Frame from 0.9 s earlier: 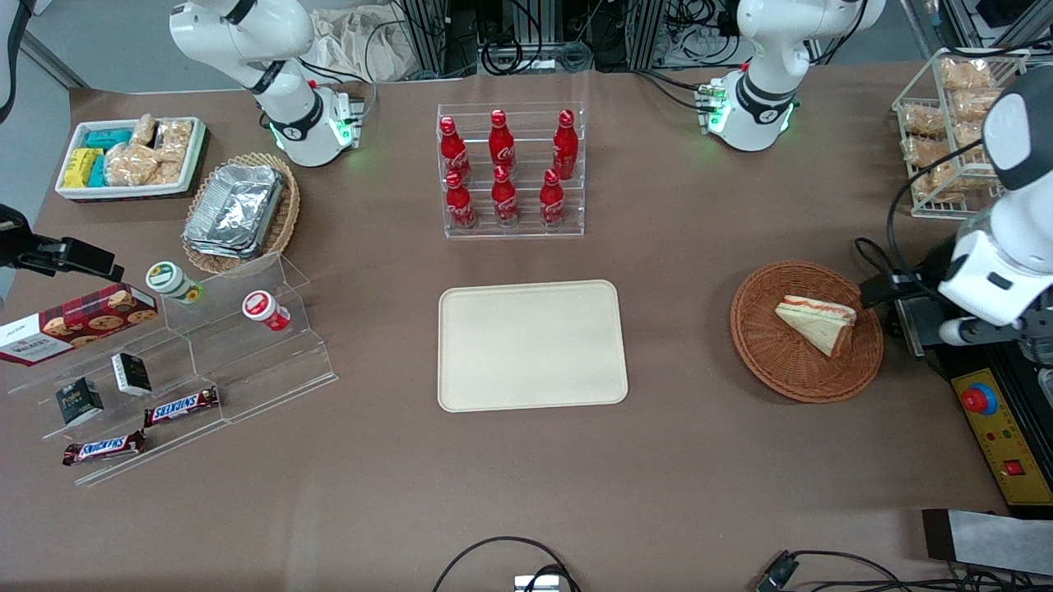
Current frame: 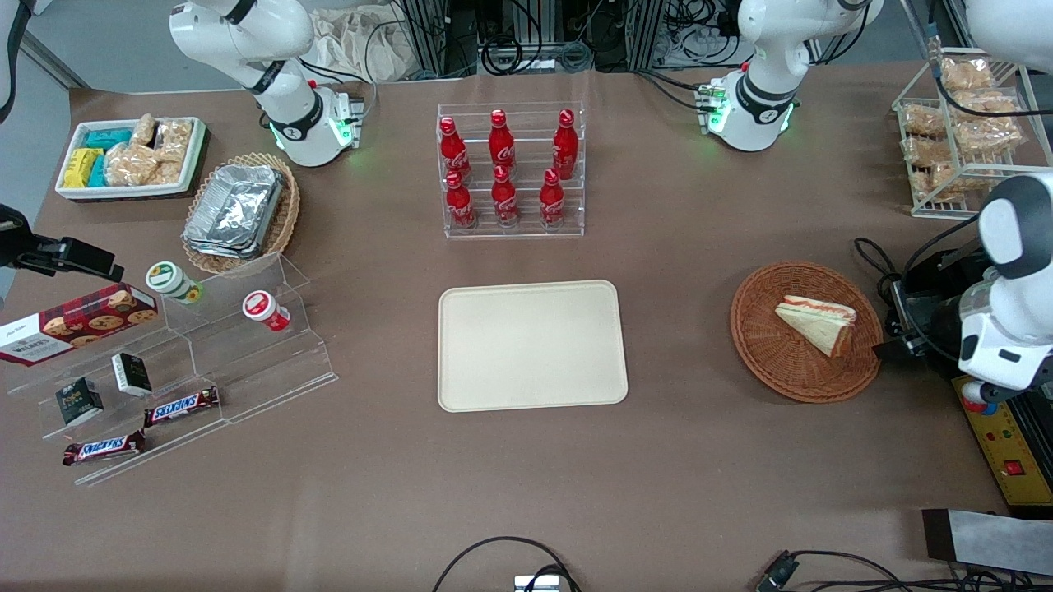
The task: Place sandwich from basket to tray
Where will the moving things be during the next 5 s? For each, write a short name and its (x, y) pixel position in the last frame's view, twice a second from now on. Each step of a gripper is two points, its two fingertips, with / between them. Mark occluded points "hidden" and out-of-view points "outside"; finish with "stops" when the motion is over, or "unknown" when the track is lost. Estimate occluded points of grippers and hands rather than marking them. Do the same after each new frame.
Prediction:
triangular sandwich: (819, 322) (819, 322) (819, 322) (819, 322) (826, 322) (857, 320) hidden hidden hidden hidden hidden
right gripper: (882, 324)/(877, 352) (854, 322)/(846, 351) (837, 317)/(827, 346) (828, 312)/(818, 338) (829, 313)/(819, 336) (866, 314)/(857, 333) (780, 327)/(781, 340) (661, 344)/(675, 351) (604, 344)/(623, 348) (586, 342)/(607, 345) (646, 342)/(671, 348)

